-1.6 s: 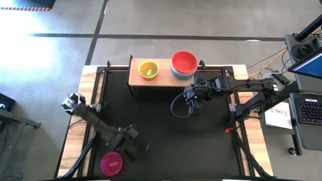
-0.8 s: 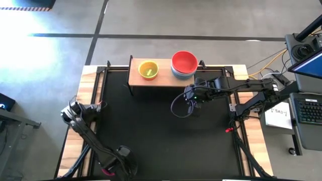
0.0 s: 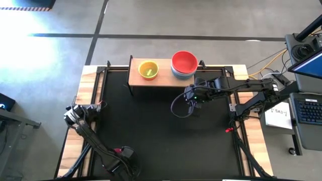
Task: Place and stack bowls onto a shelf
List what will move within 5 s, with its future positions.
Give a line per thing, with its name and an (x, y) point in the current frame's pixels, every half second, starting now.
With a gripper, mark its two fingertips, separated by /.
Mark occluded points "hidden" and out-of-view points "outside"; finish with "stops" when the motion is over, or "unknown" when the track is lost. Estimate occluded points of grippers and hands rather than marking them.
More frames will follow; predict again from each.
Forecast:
translucent pink bowl: (115, 158) (135, 115) (146, 84) (146, 70) (146, 62) hidden hidden hidden (145, 68) stops
robot's left gripper: (126, 165)/(126, 165) (140, 132)/(140, 132) (151, 79)/(151, 79) (151, 68)/(151, 68) (151, 75)/(151, 75) (148, 73)/(148, 75) (146, 71)/(148, 74) (135, 84)/(137, 87) (128, 100)/(130, 103) (129, 104)/(131, 106) (130, 107)/(131, 109)
robot's right gripper: (187, 103)/(189, 96) (189, 103)/(191, 97) (191, 105)/(192, 98) (194, 103)/(195, 96) (192, 105)/(194, 98) (195, 106)/(196, 100) (197, 104)/(198, 98) (197, 103)/(198, 97) (196, 106)/(197, 100) (195, 108)/(196, 103) (196, 108)/(198, 104)

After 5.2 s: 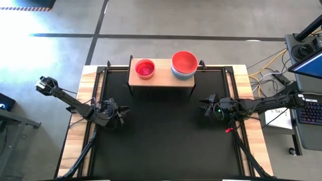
robot's left gripper: (130, 107)/(131, 110) (130, 107)/(131, 110) (130, 107)/(131, 109) (128, 103)/(129, 106) (125, 101)/(126, 103) (123, 98)/(123, 100) stops
robot's right gripper: (196, 106)/(198, 101) (197, 106)/(198, 101) (197, 106)/(198, 101) (199, 102)/(201, 97) (203, 101)/(204, 96) stops

